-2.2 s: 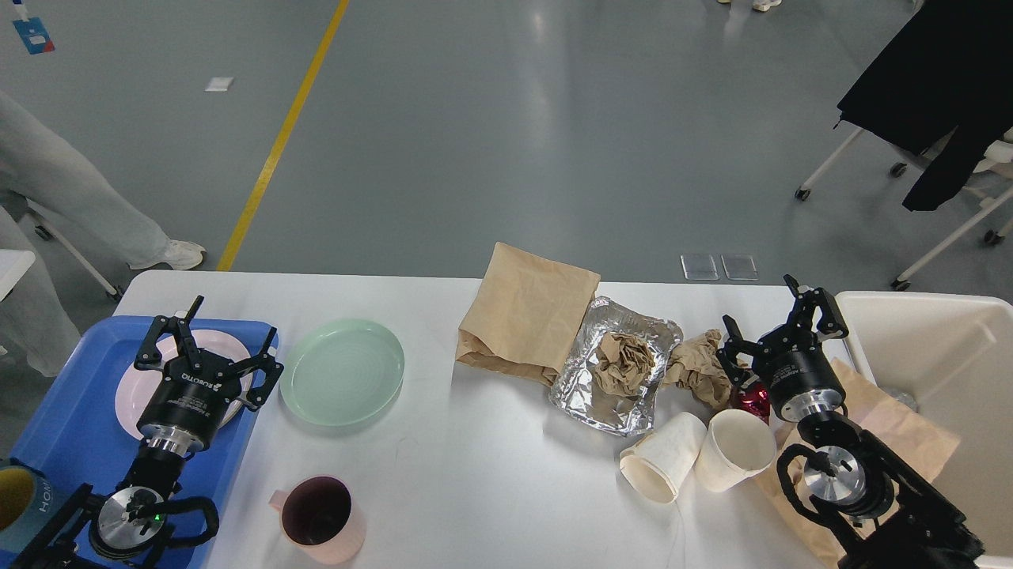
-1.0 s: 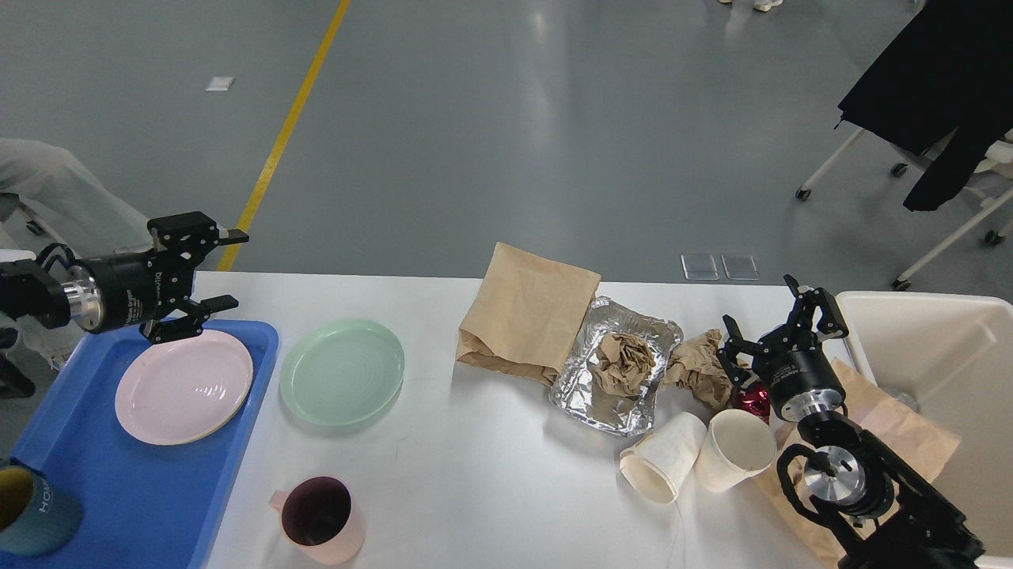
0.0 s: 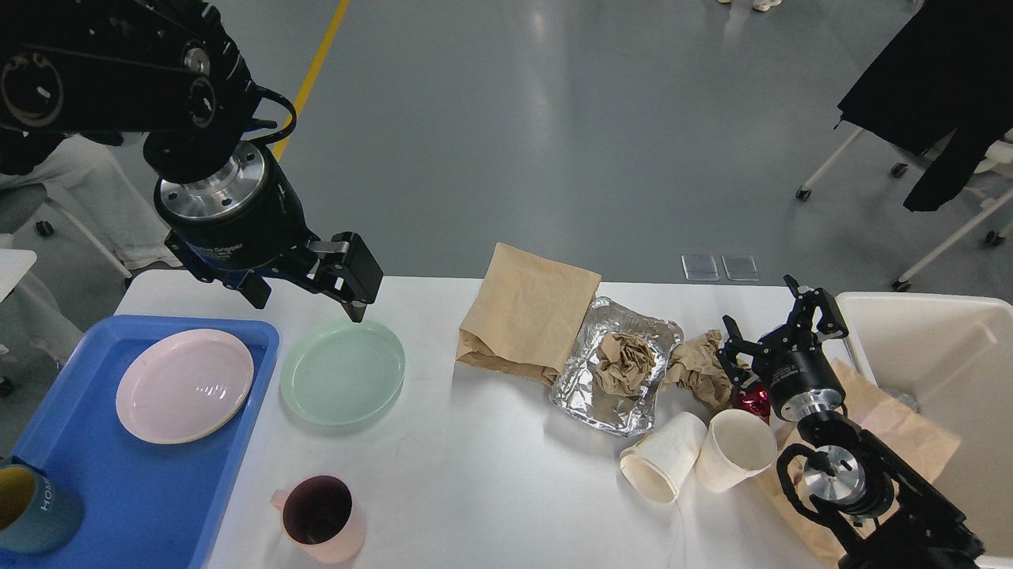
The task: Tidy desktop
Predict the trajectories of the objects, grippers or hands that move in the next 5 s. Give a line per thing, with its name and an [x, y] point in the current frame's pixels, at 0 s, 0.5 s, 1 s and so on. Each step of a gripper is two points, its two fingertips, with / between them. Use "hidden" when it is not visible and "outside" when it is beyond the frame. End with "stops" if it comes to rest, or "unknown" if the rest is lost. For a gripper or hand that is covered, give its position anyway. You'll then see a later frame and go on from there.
pink mug: [320, 520] [320, 520] [320, 520] [320, 520] [320, 520] [322, 521] [324, 521] [312, 503] [273, 454] [235, 406] [160, 452]
robot's left gripper: [353, 325]/[264, 314] [312, 363]/[218, 367] [304, 468]/[220, 484] [297, 501]/[223, 521] [322, 517]/[255, 538] [315, 514]/[275, 526] [299, 533]/[298, 534] [295, 533]/[295, 533] [242, 485]/[242, 485] [196, 412]/[196, 412] [115, 483]/[115, 483]

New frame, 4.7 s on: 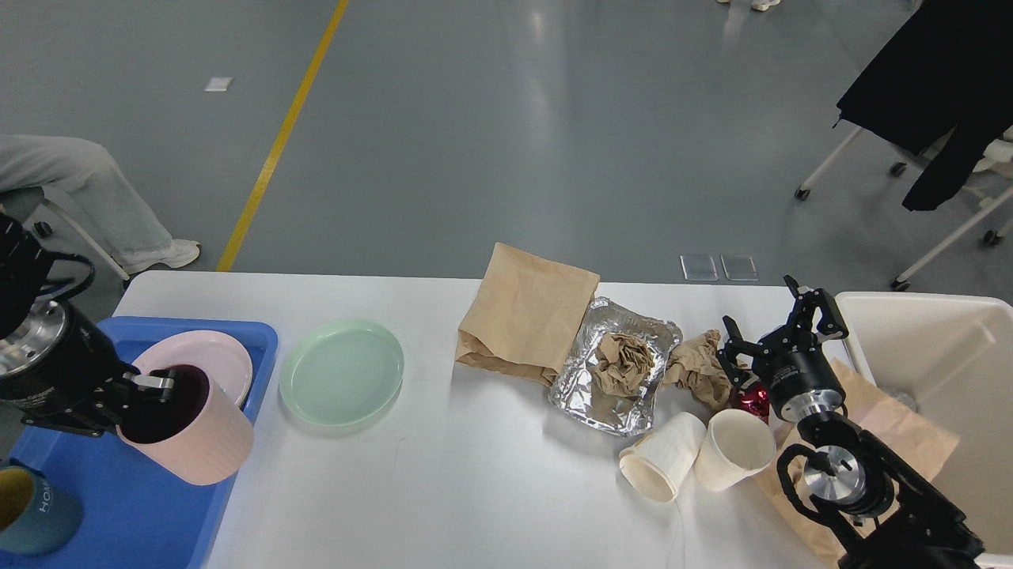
pink mug: [187, 424] [135, 479] [124, 503] [139, 515] stops
robot's left gripper: [160, 441]/[160, 441] [93, 501]/[93, 501] [105, 515]/[105, 515] [148, 508]/[89, 521] [148, 510]/[78, 529] [122, 456]/[36, 468] [327, 367]/[240, 374] [325, 354]/[241, 374] [307, 373]/[258, 419] [307, 383]/[274, 430] [308, 399]/[292, 427]

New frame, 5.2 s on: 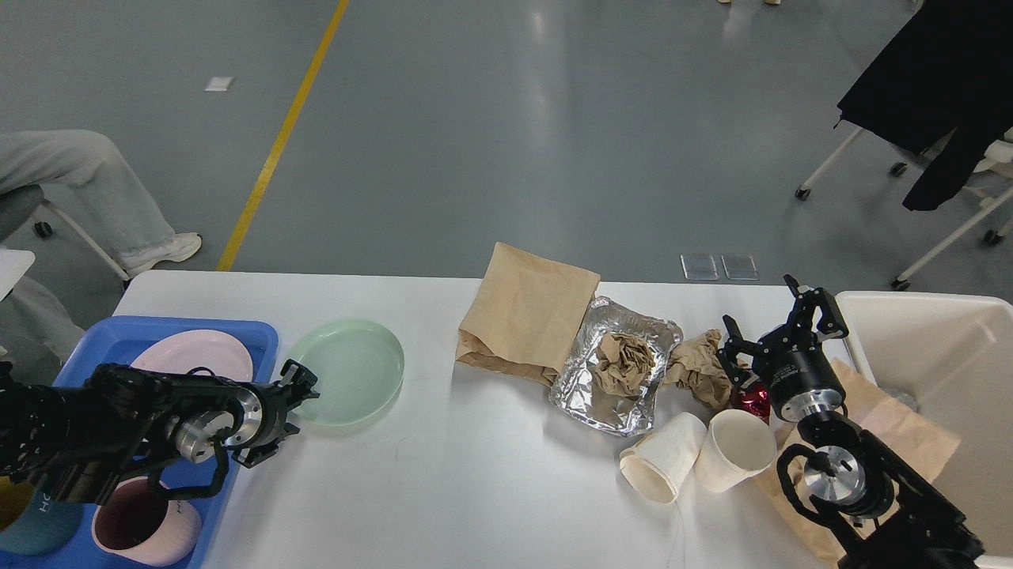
light green plate: [342, 375] [342, 375] [348, 373] [356, 372] [288, 321] [212, 319] [134, 366] [157, 368] [171, 369] [168, 363] [159, 368]
robot's left gripper: [308, 401]/[295, 423] [312, 416]/[306, 427] [308, 427]/[308, 427] [318, 424]/[318, 424] [232, 373]/[232, 373] [128, 377]/[128, 377] [89, 428]/[89, 428] [128, 416]/[119, 430] [136, 397]/[100, 452] [127, 417]/[127, 417] [123, 390]/[88, 448]

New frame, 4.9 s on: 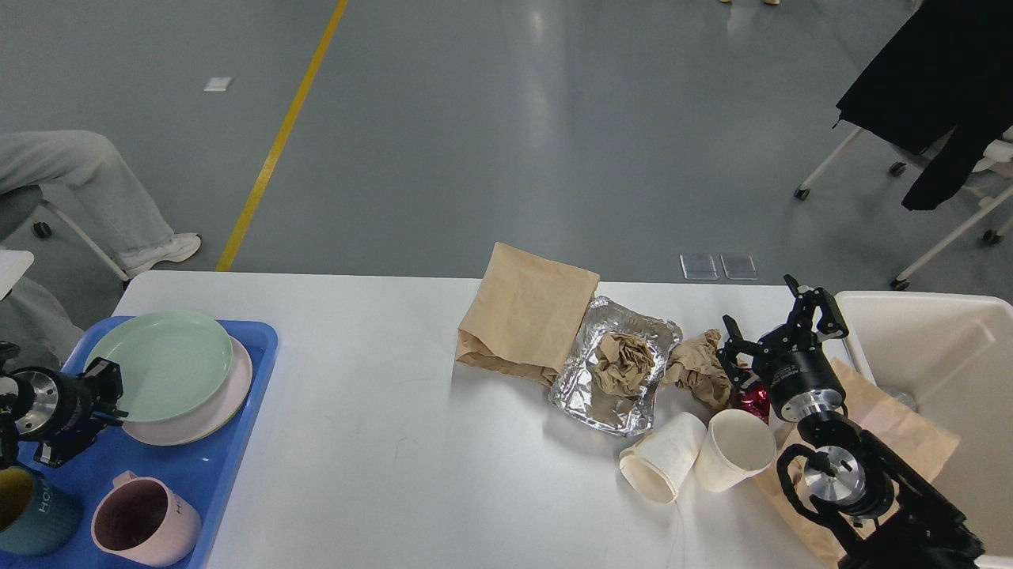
robot's left gripper: [126, 391]/[92, 448] [126, 368]/[90, 428] [127, 222]/[166, 279] [145, 238]/[218, 263] [142, 273]/[221, 287] [141, 250]/[221, 264] [191, 267]/[260, 293] stops

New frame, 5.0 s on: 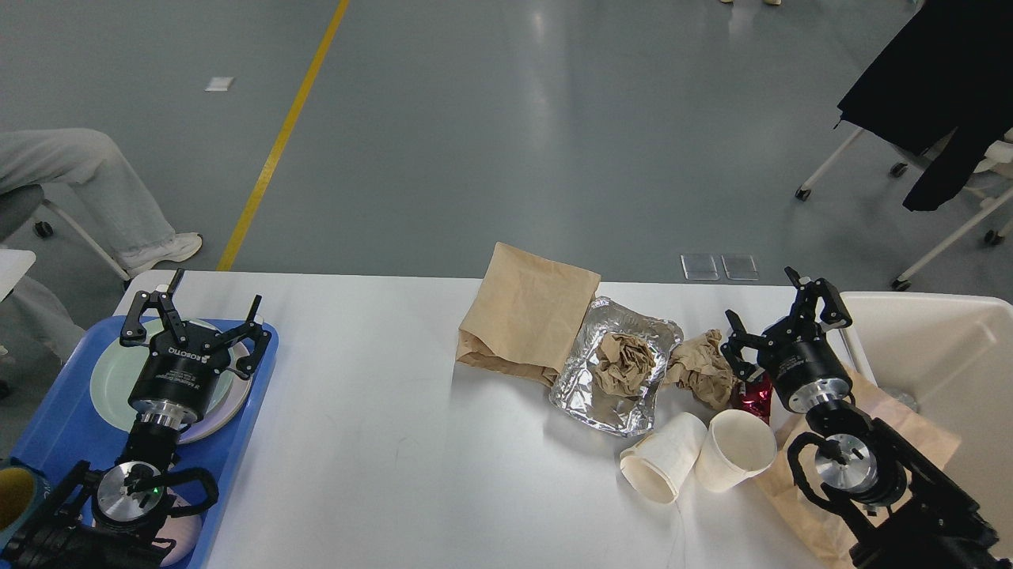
robot's right gripper: [785, 266]/[733, 307] [782, 264]/[733, 307] [779, 258]/[730, 301] [762, 249]/[715, 295] [816, 208]/[764, 254] [761, 168]/[748, 226] [628, 175]/[687, 177] [714, 345]/[802, 337] [676, 322]/[760, 327] [561, 267]/[619, 291] [554, 268]/[601, 299]

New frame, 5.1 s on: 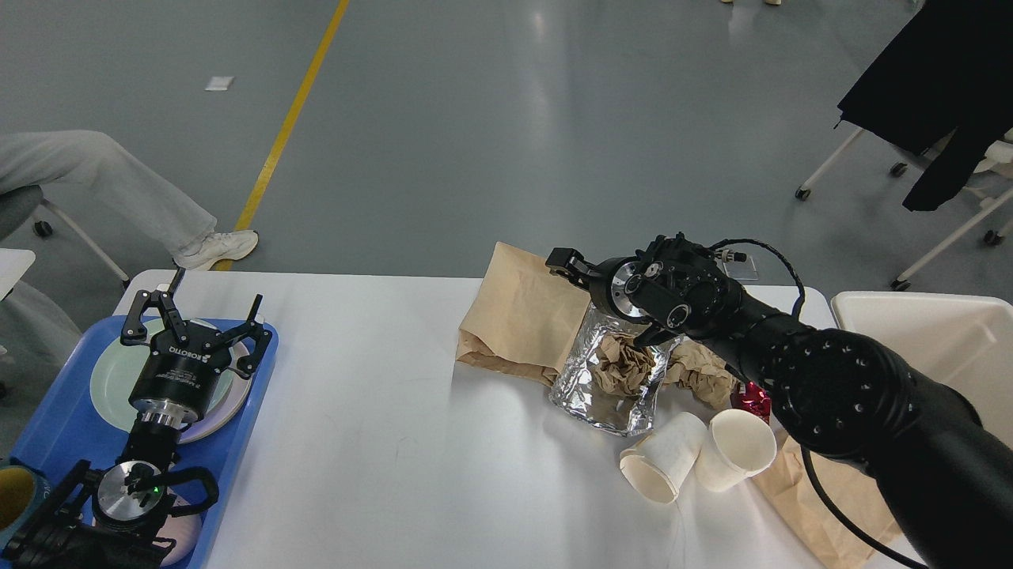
brown paper bag: [527, 313] [527, 313] [527, 313] [524, 316] [525, 308] [552, 258] [578, 230] [710, 256] [847, 282] hidden hidden
robot's right gripper: [557, 270]/[603, 301] [546, 298]/[592, 330] [538, 308]/[576, 337] [552, 334]/[552, 334] [547, 338]/[547, 338] [561, 245]/[561, 245] [612, 235]/[612, 235] [737, 246]/[737, 246] [897, 280]/[897, 280] outside outside

